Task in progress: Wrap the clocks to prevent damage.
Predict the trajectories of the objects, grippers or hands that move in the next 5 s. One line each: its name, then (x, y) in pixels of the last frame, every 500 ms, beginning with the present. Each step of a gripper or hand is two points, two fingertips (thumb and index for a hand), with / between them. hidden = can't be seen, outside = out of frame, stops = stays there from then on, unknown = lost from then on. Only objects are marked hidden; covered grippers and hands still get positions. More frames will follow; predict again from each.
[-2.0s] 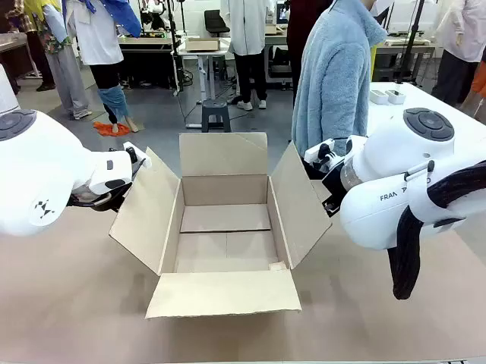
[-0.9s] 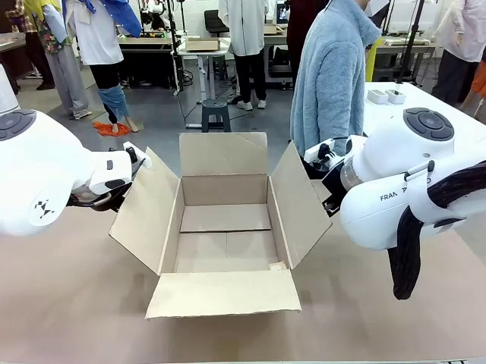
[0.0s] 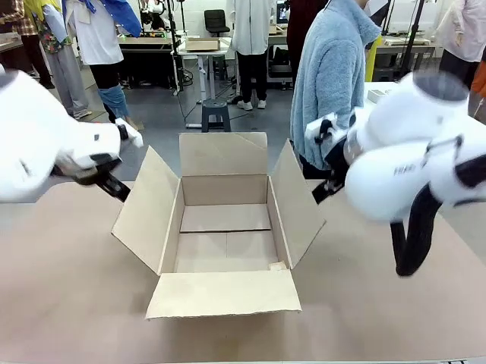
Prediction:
small white clock: hidden (396, 96) (396, 96) (396, 96) (396, 96) hidden hidden hidden hidden hidden (410, 123)
clear bubble wrap: hidden hidden hidden hidden hidden (376, 114) (381, 116) (391, 122) (400, 129) (408, 131) (416, 128)
hand on the left: outside (345, 184)/(340, 190) outside outside outside outside outside outside (438, 125)/(442, 126) (451, 134)/(455, 135) (478, 139)/(480, 143)
robot's left gripper: (138, 207)/(115, 191) (95, 142)/(74, 127) (89, 130)/(69, 115) (91, 132)/(71, 117) (98, 89)/(94, 75) (81, 100)/(81, 84) (52, 97)/(50, 81) (53, 99)/(50, 83) (59, 95)/(59, 91) (62, 96)/(62, 95) (62, 97)/(62, 97)
robot's right gripper: (338, 187)/(311, 204) (360, 117)/(328, 132) (361, 105)/(327, 120) (359, 101)/(327, 116) (342, 65)/(327, 81) (369, 96)/(363, 104) (406, 101)/(398, 110) (407, 103)/(399, 112) (396, 111)/(395, 111) stops

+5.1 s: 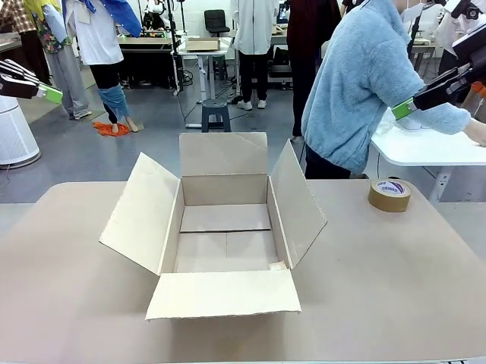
clear bubble wrap: (418, 127) (420, 120) (415, 128) (412, 126) (410, 120) hidden hidden hidden hidden hidden (401, 95)
hand on the left: (484, 140)/(484, 145) (481, 112)/(484, 116) (453, 132)/(459, 137) (410, 142)/(414, 148) (414, 120)/(419, 124) (435, 128)/(439, 132) outside outside outside outside (395, 91)/(401, 89)
hand on the right: outside (419, 88)/(428, 85) (397, 104)/(403, 101) outside outside outside outside outside outside outside outside
robot's left gripper: (62, 97)/(62, 97) (62, 97)/(62, 97) (113, 119)/(113, 119) (144, 172)/(144, 172) (146, 173)/(146, 173) (144, 179)/(144, 179) (150, 208)/(150, 208) (136, 215)/(136, 215) (135, 226)/(135, 226) (145, 236)/(145, 236) (145, 234)/(145, 234)
robot's right gripper: (393, 114)/(393, 114) (393, 115)/(393, 115) (326, 123)/(326, 123) (286, 171)/(286, 171) (288, 169)/(288, 169) (289, 173)/(288, 173) (294, 197)/(293, 197) (316, 203)/(315, 203) (319, 224)/(319, 224) (316, 235)/(316, 235) (316, 234)/(316, 234)

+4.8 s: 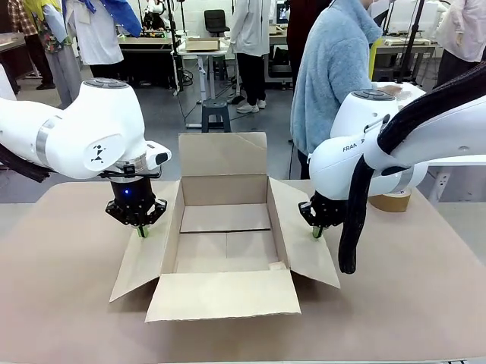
small white clock: hidden hidden hidden hidden hidden hidden hidden hidden hidden (289, 121) (270, 81)
small white clock: hidden hidden hidden hidden hidden hidden hidden hidden hidden (292, 129) (273, 95)
clear bubble wrap: (401, 95) hidden hidden hidden hidden hidden hidden hidden (340, 116) (300, 119) (271, 82)
hand on the left: (395, 91)/(401, 89) outside outside outside outside outside outside outside (333, 116)/(339, 120) (276, 118)/(285, 116) (240, 84)/(249, 94)
hand on the right: outside outside outside outside outside outside outside outside (330, 109)/(339, 108) (308, 113)/(313, 125) (299, 81)/(295, 94)

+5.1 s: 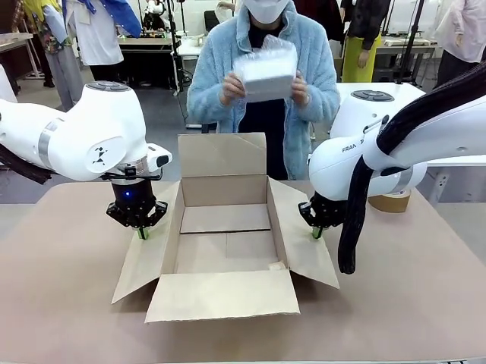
small white clock: (266, 71) (226, 108) (227, 155) (228, 202) (229, 231) stops
small white clock: (268, 86) (226, 121) (227, 169) (228, 216) (229, 245) stops
clear bubble wrap: (266, 72) (227, 103) (229, 151) (232, 198) (234, 227) stops
hand on the left: (235, 76)/(244, 89) (197, 94)/(194, 106) (190, 124)/(186, 135) (183, 154)/(179, 163) (178, 171)/(175, 180) outside outside outside outside (205, 152)/(203, 162) (191, 213)/(176, 234)
hand on the right: (298, 73)/(292, 86) (270, 103)/(264, 119) (277, 128)/(276, 141) (283, 153)/(287, 162) (285, 170)/(291, 177) (279, 174)/(283, 182) (275, 174)/(279, 183) (264, 163)/(270, 171) (238, 146)/(249, 149) (230, 182)/(245, 197) (229, 183)/(245, 199)
robot's left gripper: (145, 235)/(145, 235) (145, 235)/(145, 235) (145, 235)/(145, 235) (145, 235)/(145, 235) (145, 235)/(145, 235) (99, 207)/(99, 207) (53, 182)/(53, 182) (61, 181)/(61, 181) (44, 177)/(44, 177) stops
robot's right gripper: (316, 234)/(316, 234) (316, 234)/(316, 234) (316, 234)/(316, 234) (316, 234)/(316, 234) (316, 234)/(316, 234) (357, 211)/(357, 211) (415, 198)/(415, 198) (420, 204)/(419, 205) (449, 197)/(449, 197) (445, 192)/(445, 192) (431, 191)/(431, 192)

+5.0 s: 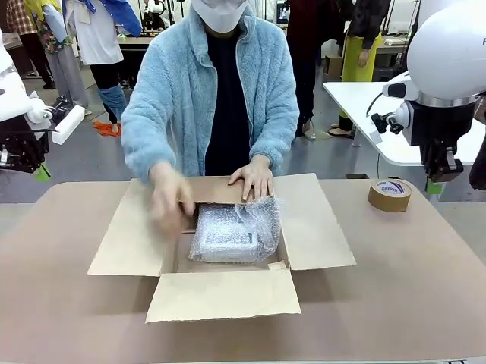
hand on the left: (191, 213)/(176, 234) (190, 219)/(181, 238) (190, 225)/(186, 242) (172, 145)/(170, 155) outside outside outside outside outside outside outside
hand on the right: (229, 183)/(245, 199) (228, 191)/(248, 205) (226, 199)/(251, 210) (226, 212)/(251, 239) (226, 212)/(251, 241) (226, 212)/(251, 241) (227, 213)/(251, 241) (227, 215)/(250, 241) stops
robot's left gripper: (46, 178)/(46, 177) (46, 178)/(46, 177) (46, 178)/(46, 177) (46, 178)/(46, 177) (46, 178)/(46, 177) (63, 178)/(63, 178) (86, 216)/(86, 216) (96, 230)/(96, 230) (94, 236)/(94, 236) (99, 240)/(99, 240) (125, 234)/(125, 234)

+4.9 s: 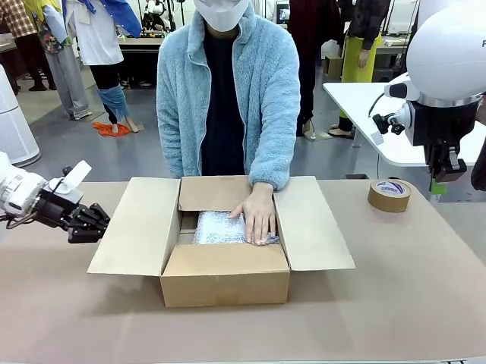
cardboard box: (226, 240) (226, 237) (235, 237) (238, 238) stops
hand on the right: (229, 217)/(248, 242) (229, 218)/(248, 243) (229, 218)/(248, 243) (229, 220)/(248, 243) (229, 220)/(248, 243) (235, 171)/(246, 184) outside outside outside outside outside
robot's left gripper: (120, 239)/(120, 239) (132, 216)/(132, 216) (164, 205)/(164, 205) (184, 210)/(184, 209) (188, 215)/(188, 215) stops
robot's right gripper: (436, 191)/(436, 191) (436, 191)/(436, 191) (436, 191)/(436, 191) (436, 191)/(436, 191) (436, 191)/(436, 191) (436, 191)/(436, 191) (436, 191)/(436, 191) (436, 191)/(436, 191) (435, 192)/(435, 192) (400, 186)/(400, 186) (399, 186)/(399, 186)

